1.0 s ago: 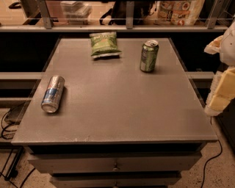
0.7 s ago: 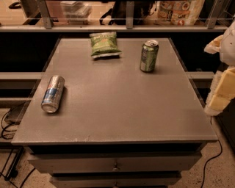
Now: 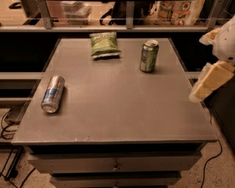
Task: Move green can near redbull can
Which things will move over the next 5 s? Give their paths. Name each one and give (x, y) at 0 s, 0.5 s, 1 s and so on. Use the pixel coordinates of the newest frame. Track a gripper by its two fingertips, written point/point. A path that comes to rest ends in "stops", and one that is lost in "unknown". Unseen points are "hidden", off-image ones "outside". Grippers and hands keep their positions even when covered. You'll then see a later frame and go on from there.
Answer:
green soda can: (149, 56) (149, 56) (149, 56) (149, 56) (149, 56) (149, 56) (149, 56) (149, 57) (147, 58) (145, 57) (144, 47)
robot gripper with yellow fingers: (193, 98)/(201, 40) (181, 85)/(196, 32) (177, 85)/(193, 33) (162, 79)/(180, 33) (147, 73)/(166, 33) (137, 68)/(157, 33) (137, 66)/(158, 33) (137, 63)/(155, 35) (136, 58)/(144, 43) (136, 55)/(142, 43) (134, 47)/(139, 30)

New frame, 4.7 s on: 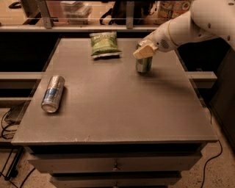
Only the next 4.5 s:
green soda can: (145, 56) (143, 42) (138, 39) (125, 43) (101, 55) (92, 60) (83, 66) (77, 72) (75, 78) (72, 83)
robot gripper with yellow fingers: (135, 55)/(141, 41) (133, 43)/(138, 25) (128, 41)/(132, 20) (116, 46)/(119, 25) (94, 57)/(95, 36) (85, 62)/(85, 41) (77, 67)/(76, 47) (70, 73)/(69, 53) (68, 80)/(67, 60) (65, 85)/(64, 66)

